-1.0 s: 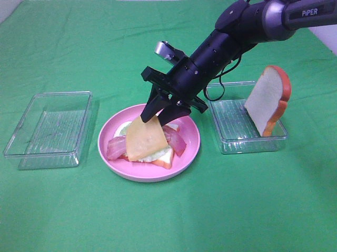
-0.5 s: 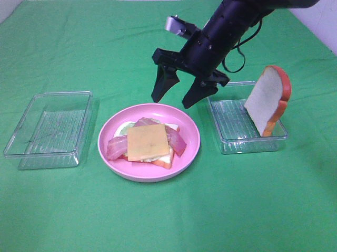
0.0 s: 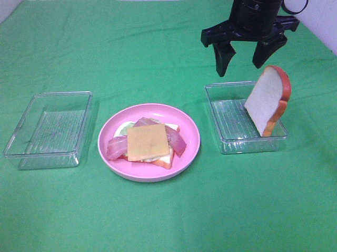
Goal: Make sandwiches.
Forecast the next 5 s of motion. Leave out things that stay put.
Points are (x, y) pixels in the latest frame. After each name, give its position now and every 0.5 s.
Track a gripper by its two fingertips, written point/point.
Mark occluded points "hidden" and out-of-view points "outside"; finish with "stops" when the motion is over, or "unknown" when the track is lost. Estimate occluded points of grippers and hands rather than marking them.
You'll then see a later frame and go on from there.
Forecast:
white bread slice: (269, 100) (269, 100) (269, 100) (269, 100) (266, 97) (230, 71) (167, 96) (142, 112) (145, 120) (147, 128) (147, 131)
black robot gripper: (221, 75)/(258, 67) (250, 70)/(293, 63) (257, 76)/(297, 77) (265, 88)/(290, 85) (269, 86)/(282, 82) (239, 58)/(253, 59) (178, 83)/(189, 88) (161, 100)/(177, 105) (176, 107)/(199, 112) (191, 115)/(222, 119) (217, 102)/(255, 102)

